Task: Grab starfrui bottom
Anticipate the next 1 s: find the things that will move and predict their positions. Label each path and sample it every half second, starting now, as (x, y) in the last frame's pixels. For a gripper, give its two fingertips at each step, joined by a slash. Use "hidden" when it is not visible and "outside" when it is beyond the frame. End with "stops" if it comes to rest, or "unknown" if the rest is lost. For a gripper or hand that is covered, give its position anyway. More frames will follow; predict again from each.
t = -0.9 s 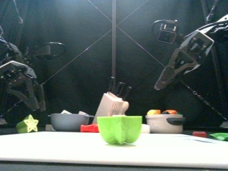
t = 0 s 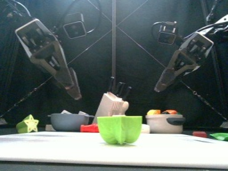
left gripper: (76, 99)/(80, 99) (94, 100)/(108, 107) (109, 125)/(120, 120)

